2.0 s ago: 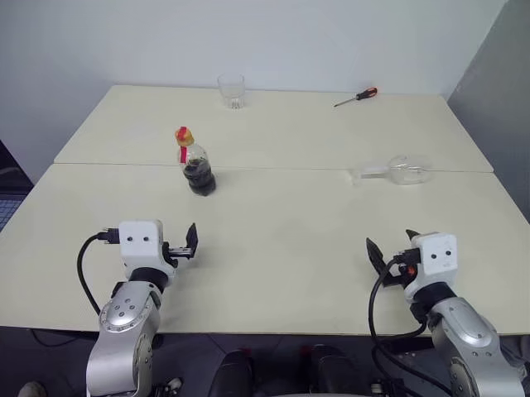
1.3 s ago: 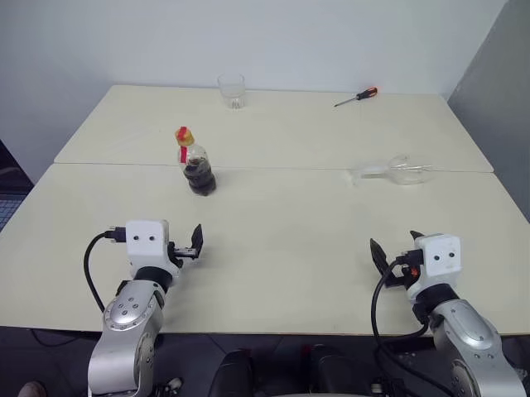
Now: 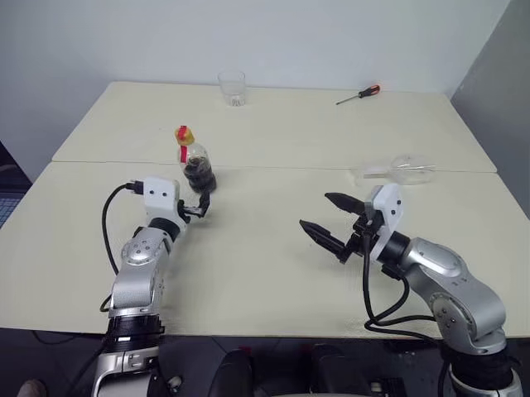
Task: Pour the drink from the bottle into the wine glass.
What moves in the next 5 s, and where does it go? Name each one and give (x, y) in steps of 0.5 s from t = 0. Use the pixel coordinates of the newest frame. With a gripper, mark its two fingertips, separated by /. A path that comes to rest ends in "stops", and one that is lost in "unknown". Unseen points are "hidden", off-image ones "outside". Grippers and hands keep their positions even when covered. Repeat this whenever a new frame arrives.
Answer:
plastic bottle of dark drink: (195, 165) (195, 165) (195, 165) (195, 165) (195, 165) (195, 165) (195, 164) (196, 164) (196, 163) (206, 167) (232, 177)
yellow bottle cap with red tape: (184, 135) (184, 135) (184, 135) (184, 135) (184, 135) (184, 135) (186, 134) (187, 134) (187, 134) (199, 137) (227, 146)
left gripper: (169, 189)/(207, 189) (175, 181)/(212, 180) (181, 171)/(219, 170) (180, 162)/(218, 161) (180, 158)/(218, 157) (178, 153)/(216, 152) (184, 152)/(210, 151) (185, 152)/(210, 151) (185, 152)/(210, 150) (198, 154)/(221, 156) (233, 164)/(250, 170)
right gripper: (299, 220)/(325, 194) (297, 214)/(322, 188) (296, 207)/(322, 181) (300, 205)/(325, 180) (301, 200)/(328, 176) (302, 199)/(329, 175) (303, 197)/(330, 175) (303, 197)/(330, 175) (303, 197)/(331, 175) (300, 191)/(327, 168) (290, 175)/(316, 152)

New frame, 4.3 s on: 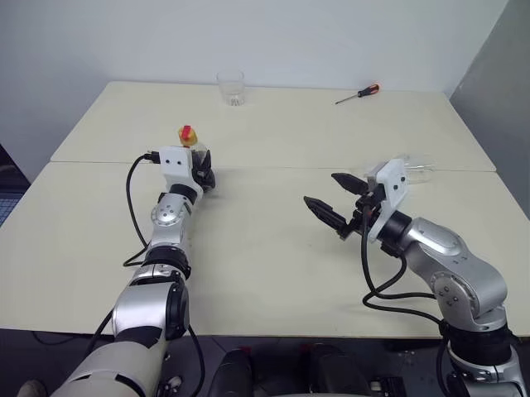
plastic bottle of dark drink: (196, 163) (222, 173) (247, 183) (270, 191) (279, 192) (278, 191) (282, 189) (286, 180) (284, 179) (273, 190) (265, 198)
yellow bottle cap with red tape: (187, 134) (216, 142) (244, 151) (269, 157) (280, 157) (280, 157) (279, 154) (279, 117) (272, 116) (267, 137) (264, 155)
left gripper: (185, 151)/(210, 150) (219, 160)/(238, 164) (253, 169)/(267, 179) (283, 177)/(293, 191) (294, 179)/(302, 193) (293, 179)/(301, 194) (298, 177)/(306, 192) (315, 173)/(319, 191) (315, 171)/(319, 189) (298, 178)/(303, 195) (284, 184)/(291, 201)
right gripper: (304, 197)/(331, 175) (294, 181)/(321, 159) (284, 166)/(310, 143) (271, 155)/(296, 132) (249, 162)/(271, 140) (257, 153)/(268, 141) (260, 145)/(268, 135) (253, 95)/(253, 88) (245, 91)/(245, 84) (232, 119)/(247, 96) (219, 153)/(246, 117)

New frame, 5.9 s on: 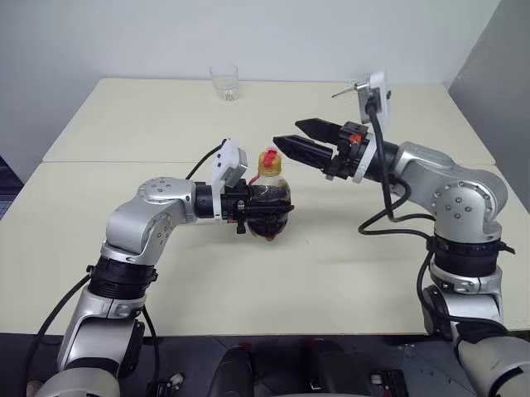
plastic bottle of dark drink: (269, 201) (269, 197) (269, 193) (269, 190) (269, 194) (271, 202) (273, 211) (263, 189) (259, 181) stops
yellow bottle cap with red tape: (269, 160) (269, 156) (269, 151) (269, 148) (268, 149) (265, 151) (263, 154) (254, 139) stops
left gripper: (289, 190)/(294, 207) (289, 187)/(294, 203) (288, 182)/(294, 199) (289, 179)/(294, 196) (291, 183)/(298, 200) (295, 191)/(303, 209) (299, 198)/(308, 218) (283, 176)/(293, 191) (277, 168)/(287, 182) stops
right gripper: (272, 139)/(295, 123) (260, 150)/(281, 131) (250, 150)/(271, 130) (250, 143)/(263, 130) (249, 149)/(255, 135) (246, 163)/(246, 140) (242, 177)/(236, 145) (242, 148)/(256, 118) (241, 138)/(264, 106) (238, 141)/(263, 108) (242, 143)/(267, 108)

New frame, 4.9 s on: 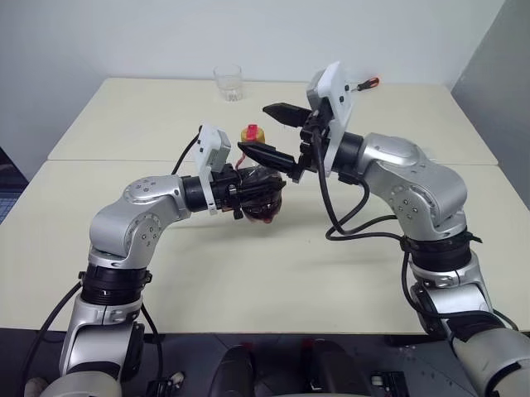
right gripper: (237, 144)/(263, 109) (259, 146)/(284, 113) (282, 149)/(305, 119) (258, 148)/(282, 117) (240, 142)/(265, 111) (232, 140)/(259, 107) (243, 144)/(269, 110) (268, 147)/(293, 118) (265, 143)/(290, 115) (245, 137)/(271, 107) (239, 135)/(265, 106)

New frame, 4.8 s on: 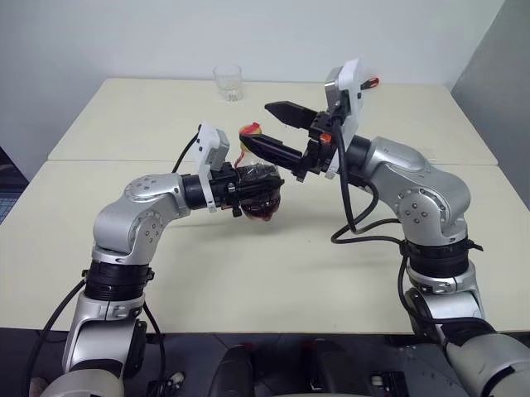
plastic bottle of dark drink: (258, 179) (258, 179) (258, 179) (260, 176) (260, 176) (260, 176) (260, 175) (258, 200) (243, 209) (252, 212) (258, 213)
yellow bottle cap with red tape: (250, 134) (251, 134) (252, 131) (253, 127) (254, 128) (254, 128) (253, 126) (276, 112) (344, 194) (359, 210) (371, 222)
left gripper: (275, 166)/(285, 181) (276, 166)/(286, 180) (276, 166)/(287, 180) (277, 162)/(287, 176) (277, 164)/(287, 178) (277, 164)/(287, 179) (277, 161)/(287, 176) (277, 189)/(285, 204) (261, 198)/(272, 213) (269, 199)/(280, 215) (275, 201)/(286, 216)
right gripper: (238, 135)/(264, 106) (240, 136)/(267, 107) (260, 143)/(285, 113) (260, 144)/(282, 115) (246, 132)/(266, 108) (240, 128)/(251, 114) (238, 125)/(247, 112) (260, 112)/(270, 99) (330, 193)/(340, 184) (344, 207)/(359, 201) (355, 215)/(383, 210)

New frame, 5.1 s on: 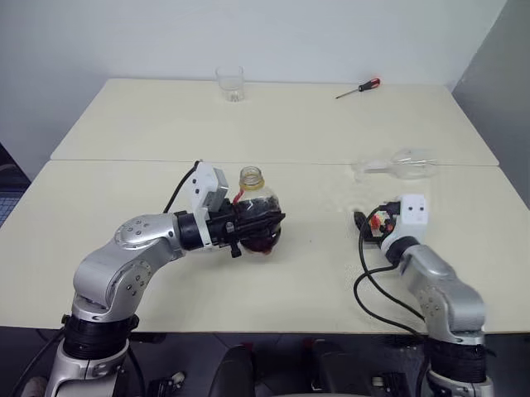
plastic bottle of dark drink: (258, 213) (226, 195) (172, 164) (160, 167) (149, 171) (150, 170) (156, 168) (144, 173) stops
left gripper: (275, 200)/(286, 215) (233, 180)/(249, 192) (162, 152)/(187, 155) (146, 158)/(177, 159) (130, 163)/(166, 163) (133, 187)/(172, 186) (152, 218)/(190, 220) (262, 200)/(284, 232) (276, 192)/(294, 223) (276, 187)/(294, 219) (276, 183)/(295, 215)
right gripper: (354, 212)/(392, 206) (321, 192)/(355, 178) (256, 194)/(281, 166) (249, 191)/(275, 163) (242, 188)/(268, 160) (255, 190)/(280, 165) (278, 195)/(303, 173) (364, 164)/(394, 167) (373, 159)/(381, 178) (373, 155)/(380, 175) (372, 151)/(378, 173)

